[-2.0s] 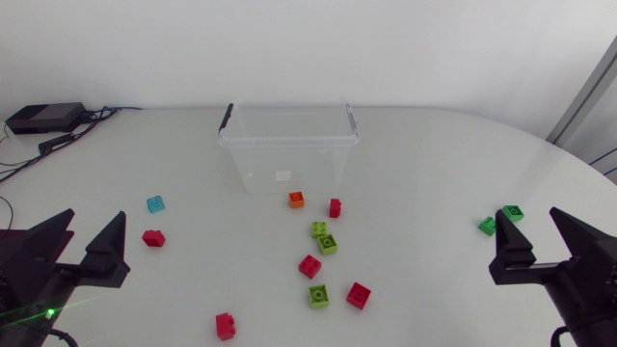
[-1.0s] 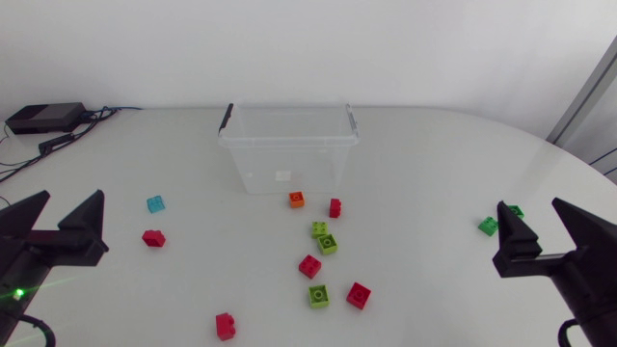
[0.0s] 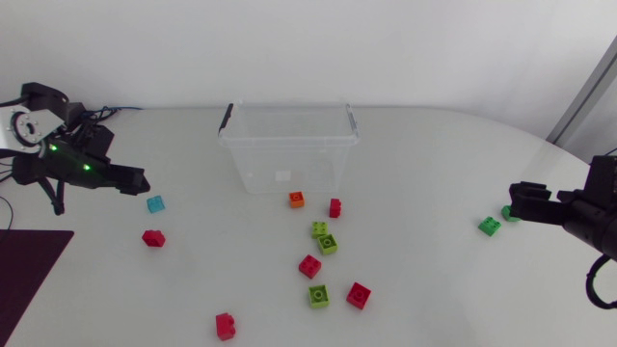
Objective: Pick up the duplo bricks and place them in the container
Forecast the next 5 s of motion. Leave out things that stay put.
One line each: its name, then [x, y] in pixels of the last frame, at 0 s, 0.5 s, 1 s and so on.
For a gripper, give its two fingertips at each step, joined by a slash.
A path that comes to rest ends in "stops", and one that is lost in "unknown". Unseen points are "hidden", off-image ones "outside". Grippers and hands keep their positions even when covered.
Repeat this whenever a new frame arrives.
light blue duplo brick: [155, 203] [155, 203] [155, 202] [165, 216] [166, 218] [166, 218] [166, 218] [166, 219] [165, 223] [177, 178] [212, 134]
green duplo brick: [489, 226] [489, 226] [489, 226] [489, 226] [489, 226] [485, 225] [469, 211] [446, 188] [422, 163] [382, 126] [335, 108]
robot's left gripper: [122, 187]/[153, 192] [144, 190]/[160, 211] [154, 196]/[160, 217] [166, 215]/[165, 226] [166, 184]/[165, 195] [157, 192]/[155, 209] [162, 209]/[158, 230] [174, 216]/[172, 233] [172, 222]/[171, 231] [186, 177]/[186, 187] [219, 132]/[222, 141]
robot's right gripper: [502, 191]/[553, 199] [490, 216]/[535, 210] [476, 228]/[511, 218] [486, 233]/[519, 226] [477, 239]/[503, 229] [474, 237]/[491, 229] [477, 224]/[485, 220] [450, 194]/[459, 186] [417, 176]/[426, 169] [377, 139]/[386, 133] [331, 121]/[341, 115]

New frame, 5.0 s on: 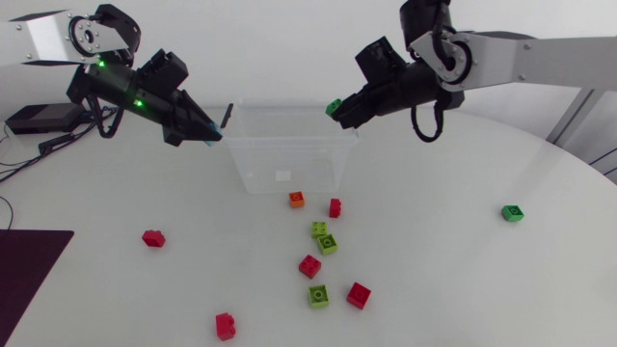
light blue duplo brick: [212, 134] [236, 89] [258, 177] [258, 179] [258, 179] [258, 179] [258, 179] [258, 179] [258, 179] [258, 179] [261, 171]
green duplo brick: [335, 108] [326, 175] stops
green duplo brick: [512, 213] [512, 213] [512, 213] [512, 213] [512, 213] [512, 213] [512, 213] [512, 213] hidden hidden [485, 185]
red duplo brick: [153, 238] [153, 238] [153, 238] [153, 238] [153, 238] [153, 238] [154, 240] [157, 224] [169, 181] [196, 136] [233, 136]
robot's left gripper: [219, 132]/[222, 141] [242, 88]/[248, 96] [249, 95]/[264, 114] [172, 144]/[176, 175] [151, 209]/[141, 244] [161, 228]/[151, 260] [160, 239]/[155, 254] [162, 227]/[159, 238] [170, 175]/[169, 186] [196, 129]/[198, 140] [224, 93]/[229, 104]
robot's right gripper: [331, 121]/[341, 115] [319, 127]/[340, 114] [377, 131]/[404, 115] [429, 162]/[459, 145] [464, 185]/[498, 172] [493, 205]/[529, 199] [501, 219]/[535, 218] [499, 218]/[531, 218] [493, 217]/[520, 217] [501, 217]/[512, 217] [481, 186]/[493, 184]

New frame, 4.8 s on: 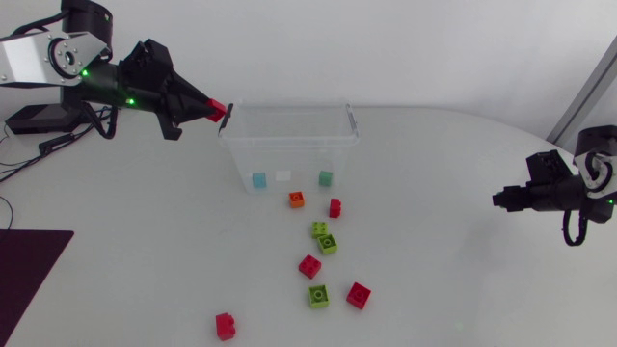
light blue duplo brick: [258, 179] [265, 159] stops
green duplo brick: [502, 198] [459, 166] [408, 133] [361, 107] [334, 118] [319, 153] [313, 170] stops
red duplo brick: [215, 110] [259, 175] stops
red duplo brick: [226, 326] [226, 326] [226, 326] [226, 326] [226, 326] [226, 326] [226, 326] [227, 325] [228, 272] [240, 200] [253, 136]
robot's left gripper: [213, 105]/[217, 116] [242, 101]/[252, 120] [209, 95]/[226, 129] [199, 187]/[202, 232] [209, 263]/[197, 316] [216, 287]/[203, 343] [227, 302]/outside [227, 321]/[227, 342] [227, 284]/[229, 303] [246, 183]/[253, 199] [254, 138]/[262, 151]
robot's right gripper: [491, 204]/[503, 203] [448, 174]/[460, 171] [402, 127]/[414, 121] [355, 115]/[366, 109] [320, 114]/[330, 108] [316, 126]/[342, 110] [344, 150]/[374, 129] [369, 223]/[397, 195] [364, 284]/[382, 253] [359, 314]/[371, 285] [355, 315]/[364, 295]

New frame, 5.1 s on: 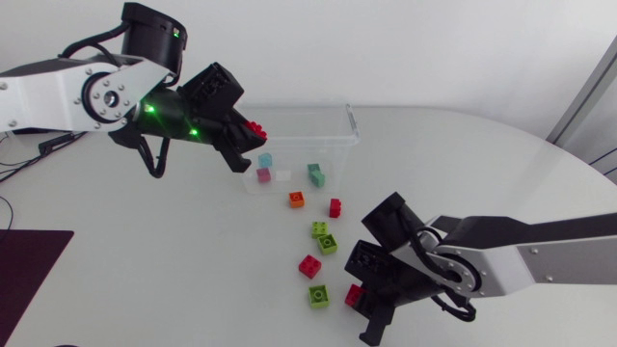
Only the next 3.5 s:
red duplo brick: [255, 131] [262, 104] [285, 173] [285, 173] [285, 173] [285, 173] hidden hidden
red duplo brick: [356, 297] [361, 280] [365, 197] [346, 134] [334, 144] [322, 153] [320, 158] [320, 160]
robot's left gripper: [256, 136]/[264, 148] [260, 105]/[272, 118] [244, 97]/[270, 122] [243, 166]/[259, 205] [274, 218]/[278, 264] [297, 230]/[293, 276] [308, 247]/[293, 290] [311, 254]/[293, 289]
robot's right gripper: [356, 311]/[362, 298] [360, 296]/[367, 281] [362, 212]/[371, 200] [341, 149]/[351, 140] [324, 120]/[333, 113] [317, 118]/[340, 103] [356, 149]/[385, 127] [370, 204]/[397, 179]

